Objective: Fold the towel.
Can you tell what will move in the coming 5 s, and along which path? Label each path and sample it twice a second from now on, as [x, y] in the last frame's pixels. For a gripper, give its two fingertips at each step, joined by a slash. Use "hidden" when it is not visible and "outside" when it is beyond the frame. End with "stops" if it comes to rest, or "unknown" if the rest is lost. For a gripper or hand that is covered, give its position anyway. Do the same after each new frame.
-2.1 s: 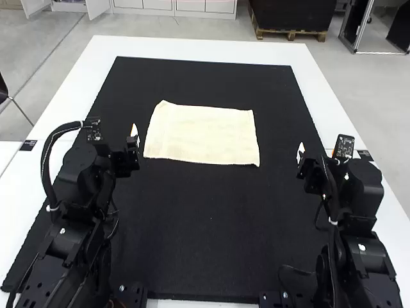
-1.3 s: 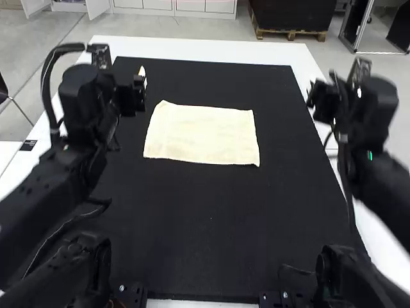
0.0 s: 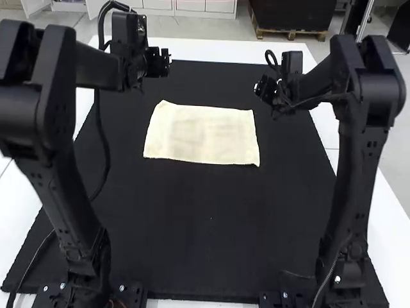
robot's left gripper: [144, 57]/[169, 54] [151, 64]/[174, 61] [154, 66]/[176, 62] [155, 67]/[177, 63] [156, 67]/[177, 63] [156, 69]/[177, 65] [156, 71]/[177, 67] [147, 99]/[166, 91] [146, 108]/[164, 100] [151, 103]/[169, 96] [154, 108]/[171, 101]
robot's right gripper: [256, 86]/[274, 94] [250, 83]/[267, 91] [241, 98]/[258, 105] [237, 99]/[253, 107] [239, 103]/[255, 110] [241, 105]/[253, 111] [249, 110]/[249, 110] [249, 110]/[249, 110] [249, 111]/[249, 111] stops

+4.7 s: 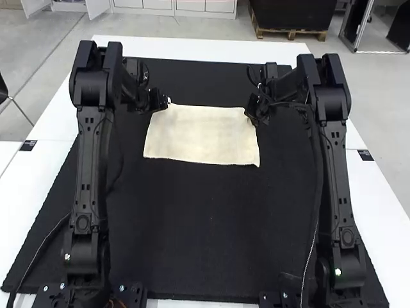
cream towel: [202, 134] [202, 134] [202, 133] [202, 133] [202, 135] [202, 140] [202, 145] [202, 148] stops
robot's left gripper: [152, 107]/[169, 100] [158, 108]/[171, 103] [160, 106]/[160, 106] [157, 101]/[157, 101] [157, 107]/[157, 107] [156, 118]/[156, 118] [155, 131]/[155, 131] [154, 139]/[154, 139] [151, 139]/[151, 139] [151, 143]/[151, 143] [138, 146]/[160, 144]
robot's right gripper: [249, 113]/[249, 113] [248, 114]/[248, 114] [246, 115]/[246, 115] [247, 111]/[247, 111] [253, 110]/[253, 110] [263, 122]/[263, 122] [263, 134]/[263, 134] [261, 140]/[261, 140] [261, 137]/[261, 137] [260, 145]/[260, 145] [255, 140]/[263, 142]

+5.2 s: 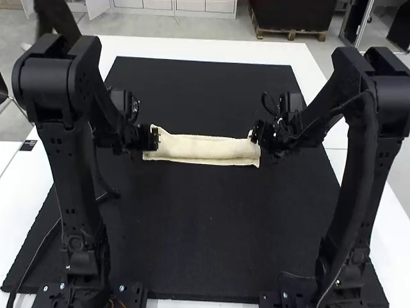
cream towel: [201, 149] [201, 149] [201, 149] [201, 149] [200, 149] [205, 148] [219, 148] [227, 146] [220, 145] [213, 144] [207, 144]
robot's left gripper: [137, 140]/[159, 137] [131, 97]/[155, 93] [122, 76]/[149, 72] [116, 72]/[145, 68] [116, 74]/[145, 70] [104, 70]/[136, 66] [96, 63]/[130, 58] [77, 55]/[116, 52] [79, 64]/[117, 61] [77, 60]/[115, 56] [80, 64]/[117, 59]
robot's right gripper: [250, 134]/[268, 142] [251, 122]/[269, 132] [251, 137]/[268, 148] [248, 140]/[265, 151] [247, 145]/[255, 150] [255, 148]/[255, 148] [276, 137]/[276, 137] [281, 133]/[281, 133] [243, 123]/[243, 123] [223, 125]/[223, 125] [202, 127]/[202, 127]

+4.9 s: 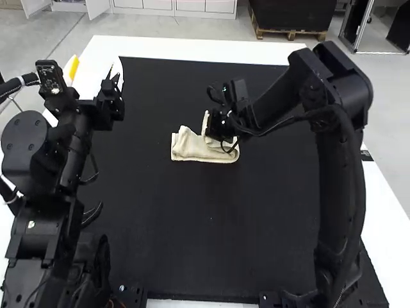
cream towel: [208, 144] [203, 144] [199, 144] stops
robot's left gripper: [79, 63]/[116, 59] [81, 65]/[118, 60] [82, 67]/[119, 63] [83, 68]/[119, 64] stops
robot's right gripper: [206, 125]/[206, 125] [192, 130]/[192, 130] [179, 133]/[179, 133] [169, 134]/[187, 137] [165, 123]/[185, 127] [180, 87]/[181, 87] [194, 114]/[194, 114] [190, 125]/[190, 125] [187, 133]/[187, 133] [184, 136]/[184, 136] [181, 143]/[181, 143]

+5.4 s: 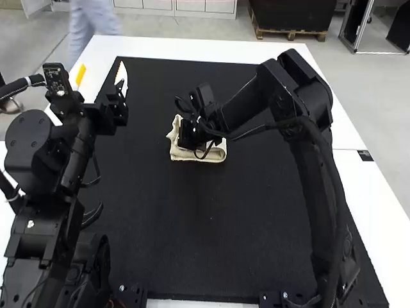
robot's left gripper: [86, 70]/[121, 66] [86, 71]/[121, 66] [86, 72]/[122, 67] [87, 72]/[122, 68] [86, 73]/[122, 68] [88, 73]/[123, 69] [87, 71]/[123, 67] [79, 64]/[116, 59] [74, 69]/[113, 64] [97, 101]/[131, 103] [106, 132]/[137, 134]
robot's right gripper: [178, 138]/[178, 138] [172, 133]/[172, 133] [169, 142]/[169, 142] [169, 145]/[169, 145] [167, 136]/[167, 136] [165, 128]/[165, 128] [190, 58]/[190, 58] outside [357, 75]/[357, 75] [340, 115]/[340, 115] [323, 146]/[325, 146]

